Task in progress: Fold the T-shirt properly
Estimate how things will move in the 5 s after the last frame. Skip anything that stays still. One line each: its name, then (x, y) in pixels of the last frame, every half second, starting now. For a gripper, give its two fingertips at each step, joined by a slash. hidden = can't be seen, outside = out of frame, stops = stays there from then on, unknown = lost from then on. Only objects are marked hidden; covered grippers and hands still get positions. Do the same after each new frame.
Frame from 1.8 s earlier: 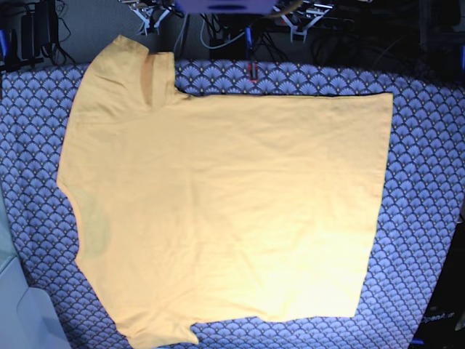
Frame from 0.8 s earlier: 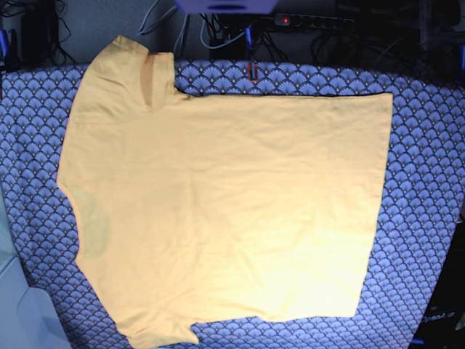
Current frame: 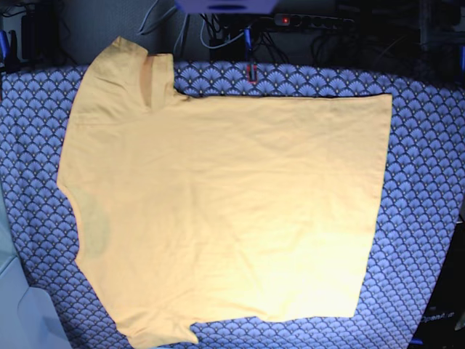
robot's left gripper: outside (396, 35)/(396, 35) (422, 74)/(422, 74) (422, 78)/(422, 78) (422, 78)/(422, 78) (423, 80)/(423, 80) (423, 81)/(423, 81) (423, 81)/(423, 81) (424, 85)/(424, 85) (422, 93)/(422, 93) (421, 103)/(402, 109)
robot's right gripper: outside (115, 43)/(113, 43) (113, 79)/(103, 81) (79, 78)/(69, 76) (84, 74)/(74, 73) (91, 76)/(80, 76) (92, 82)/(81, 81) (92, 83)/(82, 82) (106, 84)/(105, 84) stops

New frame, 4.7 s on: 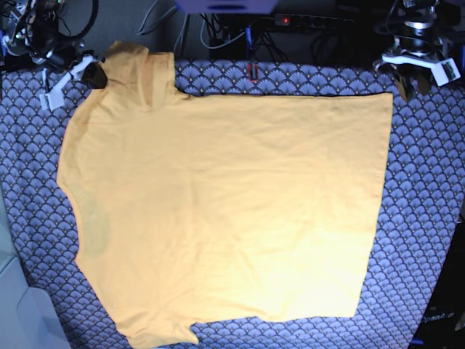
yellow T-shirt: (217, 200) (217, 200) (217, 200) (217, 202) (218, 208) (219, 213) (220, 222) (220, 236) (219, 237) stops
robot's left gripper: (419, 95)/(404, 100) (417, 103)/(399, 109) (402, 103)/(386, 110) (377, 108)/(376, 109) (395, 108)/(394, 108) (395, 126)/(394, 126) (396, 160)/(395, 161) (403, 198)/(401, 198) (385, 217)/(384, 218) (386, 227)/(385, 227) (380, 237)/(379, 237)
robot's right gripper: (104, 83)/(103, 83) (103, 83)/(102, 83) (103, 83)/(102, 83) (103, 83)/(102, 83) (92, 88)/(91, 88) (76, 119)/(75, 119) (71, 159)/(70, 159) (75, 190)/(73, 191) (86, 211)/(84, 211) (95, 228)/(94, 228) (96, 231)/(95, 231)

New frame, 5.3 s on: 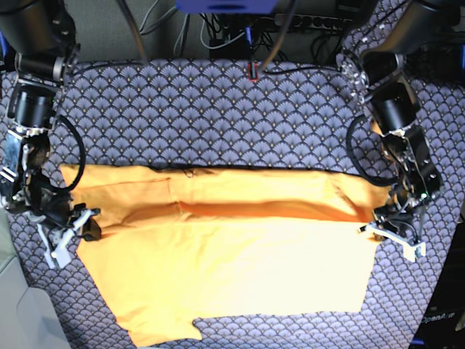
robot's left gripper: (377, 239)/(375, 239) (378, 238)/(377, 238) (381, 238)/(380, 238) (401, 230)/(375, 238) (401, 188)/(374, 194) (392, 188)/(368, 196) (382, 188)/(381, 188) (384, 185)/(383, 186) (385, 182)/(384, 182) (385, 178)/(384, 178) (386, 178)/(385, 178)
robot's right gripper: (99, 237)/(98, 237) (107, 242)/(106, 242) (107, 244)/(106, 245) (115, 241)/(98, 245) (88, 206)/(72, 207) (89, 204)/(73, 206) (78, 206)/(62, 208) (79, 198)/(63, 199) (84, 193)/(69, 194) (76, 196)/(57, 196) (86, 185)/(70, 185)

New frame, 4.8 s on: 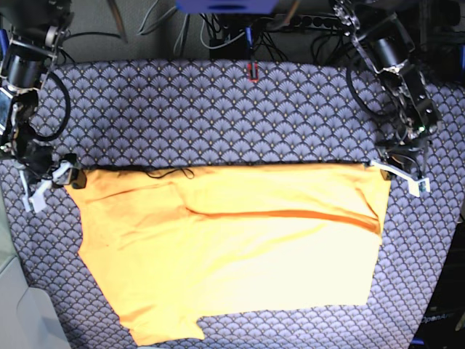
yellow T-shirt: (220, 239) (221, 238) (225, 228) (225, 203) (224, 180) (222, 172) (223, 169) stops
robot's left gripper: (386, 178)/(385, 178) (386, 176)/(385, 177) (399, 170)/(398, 171) (401, 144)/(399, 144) (407, 113)/(406, 114) (407, 111)/(406, 111) (405, 101)/(404, 101) (405, 101)/(404, 101) (423, 90)/(404, 96) (449, 107)/(431, 113) (420, 204)/(397, 205)
robot's right gripper: (84, 186)/(66, 186) (79, 182)/(78, 182) (80, 164)/(78, 164) (67, 127)/(66, 127) (67, 105)/(65, 105) (65, 90)/(63, 90) (64, 89)/(62, 89) (64, 89)/(62, 89) (63, 87)/(45, 88) (31, 113)/(13, 111) (58, 210)/(39, 213)

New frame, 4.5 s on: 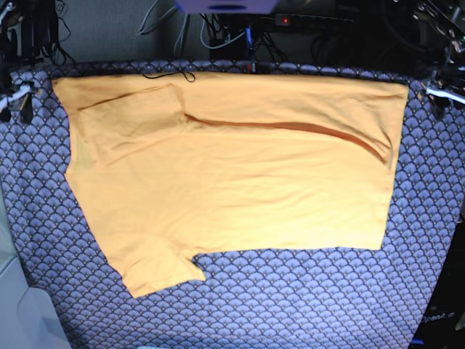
robot's left gripper: (452, 111)/(434, 118) (417, 207)/(394, 207) (406, 225)/(383, 225) (414, 219)/(390, 218) (414, 207)/(390, 207) (414, 202)/(390, 201) (399, 226)/(377, 226) (395, 234)/(376, 240) (386, 237)/(366, 241) (382, 233)/(363, 237) (369, 233)/(368, 234)
robot's right gripper: (30, 120)/(11, 118) (61, 214)/(43, 217) (104, 238)/(86, 240) (109, 245)/(92, 246) (112, 228)/(95, 229) (109, 231)/(104, 231) (106, 235)/(105, 235) (105, 234)/(104, 234) (101, 233)/(100, 233) stops

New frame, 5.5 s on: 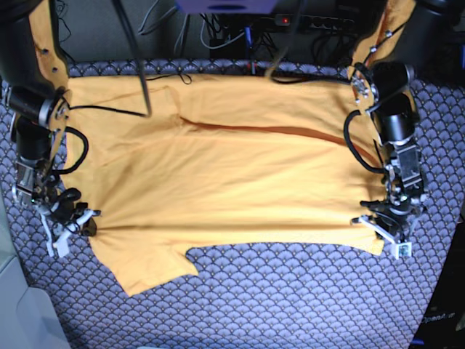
yellow T-shirt: (219, 167) (215, 162) (216, 151) (218, 140) (217, 135) (216, 130) (215, 126) (216, 123) stops
robot's left gripper: (380, 235)/(379, 235) (380, 225)/(378, 225) (383, 218)/(382, 218) (382, 184)/(381, 184) (392, 167)/(391, 167) (392, 160)/(390, 160) (386, 149)/(385, 149) (383, 134)/(381, 134) (383, 131)/(382, 131) (383, 131)/(382, 131) (400, 127)/(379, 129)
robot's right gripper: (94, 233)/(93, 233) (82, 217)/(81, 217) (71, 211)/(70, 212) (70, 172)/(68, 173) (70, 145)/(68, 145) (70, 129)/(68, 129) (65, 119)/(63, 119) (65, 116)/(64, 117) (72, 99)/(71, 100) (74, 96)/(72, 96) (80, 94)/(60, 98)

